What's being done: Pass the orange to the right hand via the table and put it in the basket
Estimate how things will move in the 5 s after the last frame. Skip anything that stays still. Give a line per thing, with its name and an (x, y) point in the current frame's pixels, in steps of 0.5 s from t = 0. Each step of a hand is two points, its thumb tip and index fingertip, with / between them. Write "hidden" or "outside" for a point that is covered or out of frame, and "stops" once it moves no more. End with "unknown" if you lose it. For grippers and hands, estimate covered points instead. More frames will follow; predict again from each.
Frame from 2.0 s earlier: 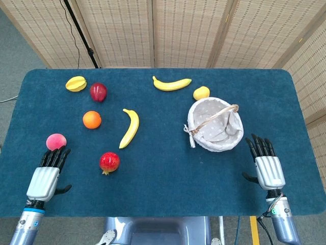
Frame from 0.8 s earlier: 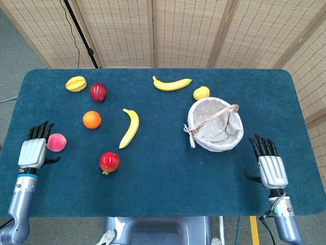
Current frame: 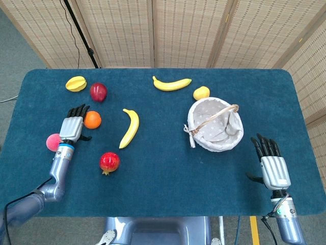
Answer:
orange: (92, 120) (92, 121) (90, 126) (113, 132) (142, 152) (155, 172) (158, 171) (160, 169) (160, 171) (159, 175) (159, 176)
left robot hand: (91, 137)/(89, 106) (98, 130)/(99, 115) (98, 133)/(97, 121) (121, 139)/(121, 127) (148, 161)/(150, 149) (160, 182)/(164, 170) (163, 181)/(168, 168) (163, 178)/(175, 159) (155, 175)/(167, 154) (102, 169)/(107, 140) (70, 171)/(69, 139)
right robot hand: (247, 173)/(251, 138) (248, 173)/(253, 138) (248, 173)/(254, 137) (249, 172)/(256, 137) (258, 170)/(267, 135) (265, 168)/(278, 134) (267, 168)/(282, 133) (266, 168)/(281, 133) (263, 168)/(276, 134) (257, 170)/(268, 135) (242, 185)/(244, 149)

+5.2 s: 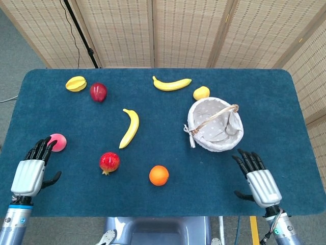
orange: (159, 176) (159, 176) (159, 176) (159, 176) (159, 176) (168, 178) (184, 168) (203, 152) (216, 135) (216, 128) (213, 122)
left robot hand: (61, 172)/(57, 141) (62, 172)/(57, 141) (58, 170)/(53, 140) (56, 169)/(49, 140) (55, 168)/(47, 139) (55, 169)/(48, 140) (56, 169)/(50, 140) (57, 170)/(51, 140) (59, 171)/(54, 142) stops
right robot hand: (235, 192)/(233, 156) (204, 208)/(193, 173) (177, 203)/(165, 170) (163, 196)/(153, 164) (156, 198)/(147, 166) (160, 189)/(158, 172) (175, 178)/(175, 163) (193, 162)/(193, 147) (205, 144)/(208, 130) (213, 143)/(215, 125) (222, 148)/(221, 126)

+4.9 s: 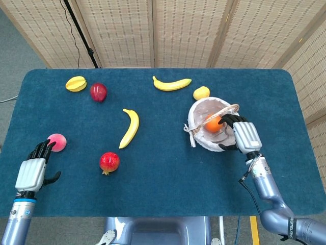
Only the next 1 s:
right robot hand: (219, 145)/(219, 123) (233, 162)/(231, 138) (251, 160)/(251, 139)

